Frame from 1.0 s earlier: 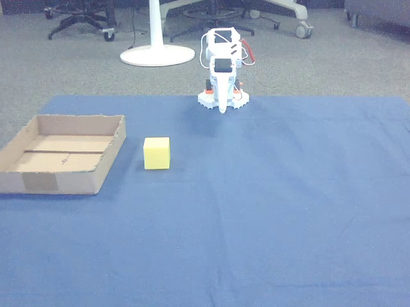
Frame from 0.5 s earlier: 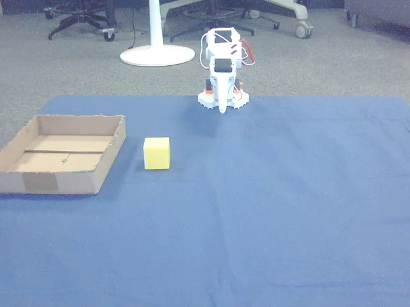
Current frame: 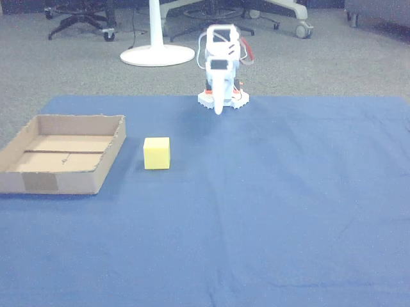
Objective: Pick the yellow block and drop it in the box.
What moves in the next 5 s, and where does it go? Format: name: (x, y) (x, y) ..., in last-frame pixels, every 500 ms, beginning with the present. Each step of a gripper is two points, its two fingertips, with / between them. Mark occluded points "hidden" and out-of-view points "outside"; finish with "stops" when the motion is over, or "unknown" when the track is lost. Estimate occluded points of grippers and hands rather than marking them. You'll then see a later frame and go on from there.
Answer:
yellow block: (157, 153) (157, 153) (157, 151) (156, 149) (126, 110) (73, 89) (57, 148) stops
white robot gripper: (218, 114)/(218, 111) (173, 111)/(175, 108) (166, 134)/(168, 128) (158, 158)/(161, 149) (122, 118)/(130, 116) (67, 83)/(83, 93) (95, 125)/(107, 134) (225, 101)/(225, 99) (224, 113)/(224, 111) stops

